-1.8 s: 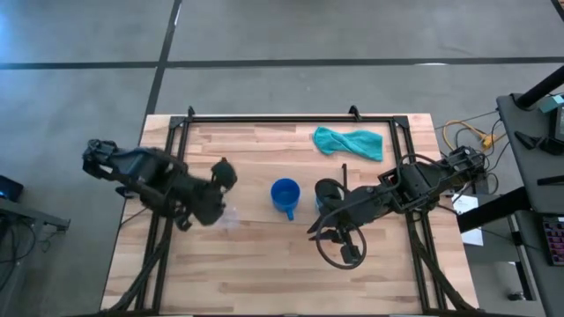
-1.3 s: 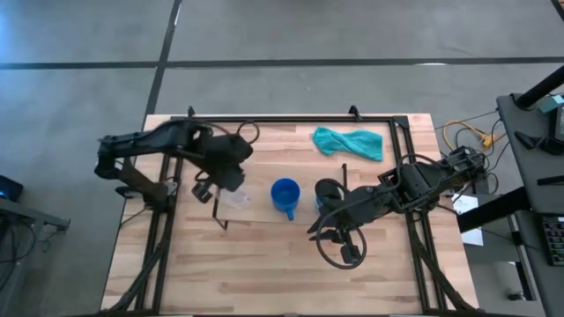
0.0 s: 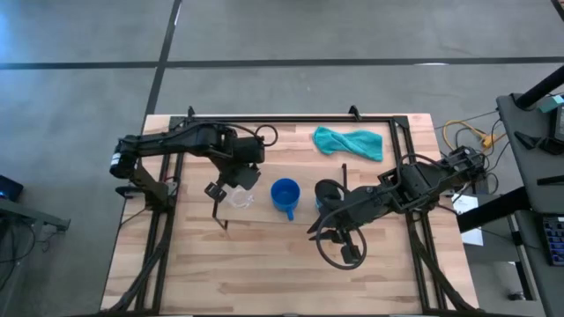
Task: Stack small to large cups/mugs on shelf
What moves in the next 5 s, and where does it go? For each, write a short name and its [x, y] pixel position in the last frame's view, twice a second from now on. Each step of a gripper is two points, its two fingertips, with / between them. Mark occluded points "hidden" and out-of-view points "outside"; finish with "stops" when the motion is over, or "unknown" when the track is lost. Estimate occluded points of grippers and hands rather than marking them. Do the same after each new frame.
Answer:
robot's left gripper: [242, 182]/[242, 182] [248, 182]/[248, 182] [248, 184]/[248, 184] [252, 179]/[251, 181] [252, 175]/[249, 180] [238, 166]/[237, 172] [229, 163]/[230, 168] [227, 182]/[227, 183] [210, 171]/[210, 171] [185, 142]/[185, 142] [148, 129]/[148, 129]
robot's right gripper: [309, 239]/[308, 234] [309, 239]/[308, 234] [309, 239]/[308, 234] [309, 239]/[307, 234] [309, 239]/[307, 234] [308, 237]/[306, 232] [294, 213]/[294, 208] [291, 208]/[291, 207] [321, 195]/[321, 195] [345, 166]/[345, 166] [388, 147]/[388, 147]

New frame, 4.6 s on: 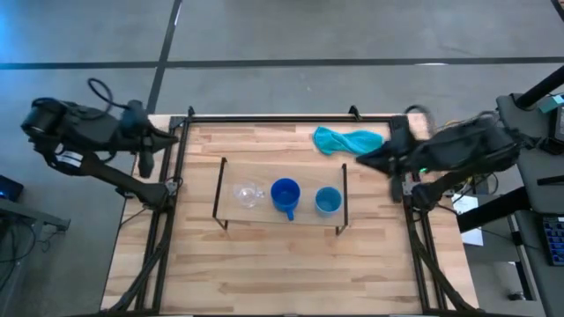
robot's left gripper: [185, 141]/[185, 141] [143, 127]/[143, 127] [154, 143]/[154, 143] [162, 157]/[162, 157] [178, 166]/[178, 166] [192, 178]/[192, 178] [206, 191]/[206, 191] [213, 201]/[213, 201] [214, 213]/[214, 213] stops
robot's right gripper: [352, 162]/[352, 162] [387, 149]/[387, 149] [397, 162]/[397, 162] [397, 178]/[397, 178] [386, 190]/[386, 190] [376, 197]/[376, 197] [379, 201]/[379, 201] stops

